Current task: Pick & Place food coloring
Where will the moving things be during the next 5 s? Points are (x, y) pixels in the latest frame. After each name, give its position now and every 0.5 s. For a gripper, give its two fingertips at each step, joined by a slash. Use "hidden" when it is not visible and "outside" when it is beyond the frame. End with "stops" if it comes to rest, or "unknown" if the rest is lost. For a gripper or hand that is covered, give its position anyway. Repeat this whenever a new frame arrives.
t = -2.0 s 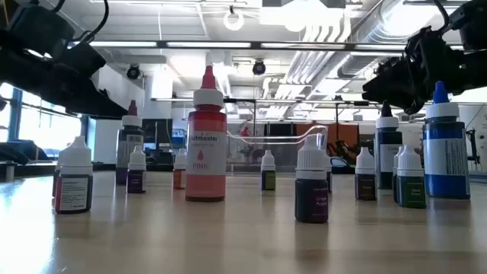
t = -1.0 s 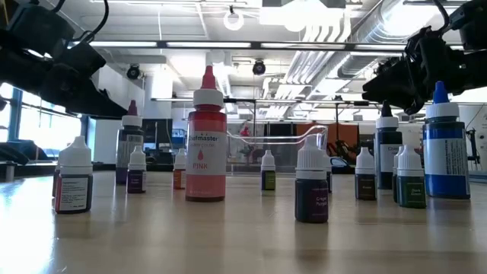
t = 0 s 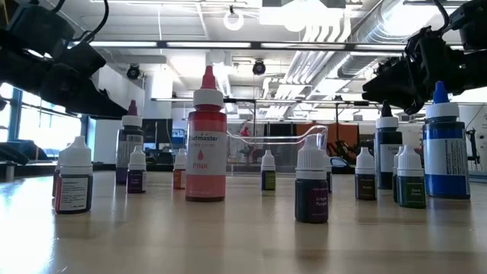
robot's left gripper: (132, 118)/(127, 116) (132, 118)/(127, 116) (132, 118)/(127, 116) (138, 107)/(133, 104) (142, 93)/(140, 82) (143, 69)/(134, 56) (161, 47)/(150, 33) (160, 83)/(148, 74) (153, 107)/(146, 99) (146, 123)/(140, 117) (141, 142)/(136, 139)

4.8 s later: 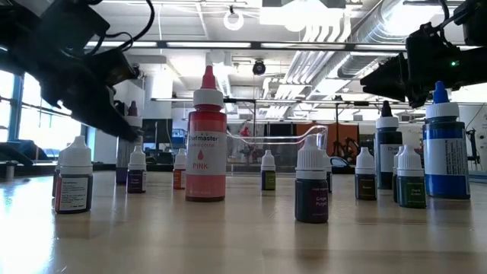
large purple food coloring bottle: (130, 145) (139, 135) (191, 96) (229, 108) (240, 135) (239, 142) (240, 146) (240, 151) stops
robot's left gripper: (142, 141)/(135, 138) (151, 130)/(147, 127) (196, 65)/(200, 60) (234, 103)/(242, 100) (243, 133)/(252, 133) (238, 138)/(247, 138) (238, 138)/(247, 138) (246, 117)/(255, 118) (251, 73)/(256, 68) (214, 27)/(215, 17) outside
robot's right gripper: (361, 83)/(363, 89) (361, 83)/(363, 89) (362, 83)/(366, 88) (362, 82)/(366, 87) (361, 83)/(366, 88) (362, 85)/(366, 91) (362, 85)/(366, 91) (362, 85)/(366, 90) (364, 74)/(359, 83) (357, 50)/(347, 61) (361, 84)/(350, 89)

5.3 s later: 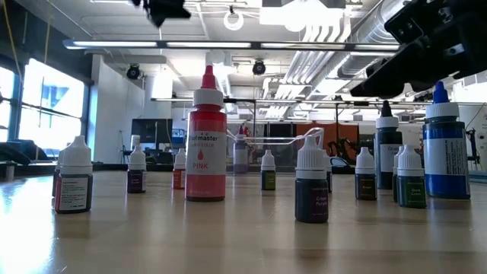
large black food coloring bottle: (388, 148) (388, 148) (388, 148) (351, 97) (300, 70) (269, 98) (246, 135) (234, 146) (236, 146) stops
robot's left gripper: (190, 19)/(184, 7) (190, 61)/(185, 50) (191, 58)/(186, 48) (191, 59)/(186, 48) (190, 62)/(186, 49) (190, 70)/(190, 59) (186, 78)/(185, 68) stops
robot's right gripper: (364, 88)/(352, 93) (375, 110)/(362, 113) (386, 128)/(373, 130) (353, 87)/(347, 91) (307, 50)/(308, 54) (243, 99)/(248, 99) (231, 128)/(237, 129) (225, 127)/(230, 129) (226, 129)/(231, 130) (226, 130)/(233, 131) (228, 117)/(233, 118)

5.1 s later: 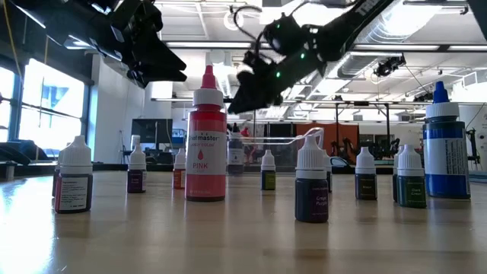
robot's right gripper: (228, 108)/(233, 109) (234, 131)/(236, 131) (236, 134)/(236, 134) (231, 132)/(231, 132) (232, 133)/(232, 133) (234, 143)/(234, 143) (228, 140)/(228, 140) (229, 76)/(229, 77) (218, 73)/(212, 81) (198, 67)/(192, 80) (194, 44)/(185, 59)

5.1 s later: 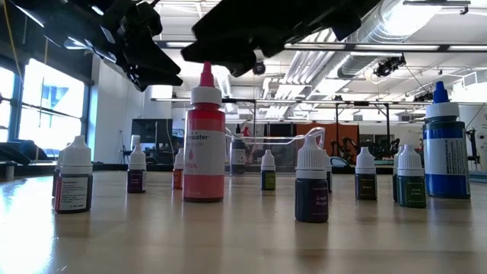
large pink food coloring bottle: (205, 138) (205, 138) (204, 119) (204, 101) (204, 82) (216, 137) (222, 170) (221, 170) (219, 170) (215, 170) (212, 169)
robot's left gripper: (182, 81)/(179, 70) (182, 81)/(180, 70) (182, 80)/(180, 69) (182, 81)/(179, 70) (182, 81)/(180, 70) (182, 81)/(180, 70) (197, 98)/(195, 93) (234, 131)/(231, 133) (241, 159)/(239, 163) (236, 169)/(235, 171) (228, 171)/(226, 173)
robot's right gripper: (197, 31)/(185, 50) (222, 81)/(207, 91) (196, 83)/(182, 94) (187, 103)/(179, 109) (198, 55)/(200, 59) (224, 77)/(224, 79) (231, 56)/(230, 61) (295, 32)/(296, 36) (312, 42)/(314, 46) (312, 47)/(313, 50) (312, 47)/(313, 50)

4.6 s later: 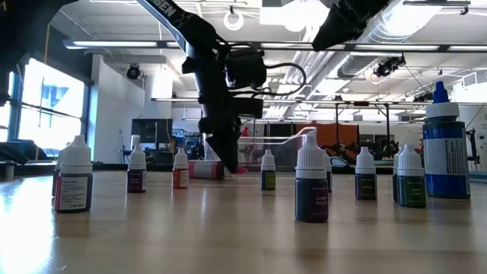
large pink food coloring bottle: (215, 170) (212, 169) (218, 155) (214, 73) (219, 50) (234, 90) (235, 120) (233, 123) (234, 122) (237, 123) (235, 130)
robot's left gripper: (234, 170)/(232, 172) (228, 171)/(226, 173) (240, 150)/(238, 150) (249, 62)/(246, 59) (220, 34)/(217, 30) (253, 87)/(251, 85) (244, 106)/(245, 105) (244, 103)/(245, 101) (244, 105)/(245, 103) (243, 106)/(245, 104) (239, 116)/(241, 114)
robot's right gripper: (312, 47)/(313, 50) (312, 47)/(313, 50) (312, 47)/(313, 50) (312, 48)/(313, 51) (313, 49)/(315, 52) (313, 49)/(315, 52) (310, 46)/(312, 49) (272, 67)/(276, 69) (254, 105)/(259, 106) (243, 92)/(247, 95) (246, 84)/(250, 87)

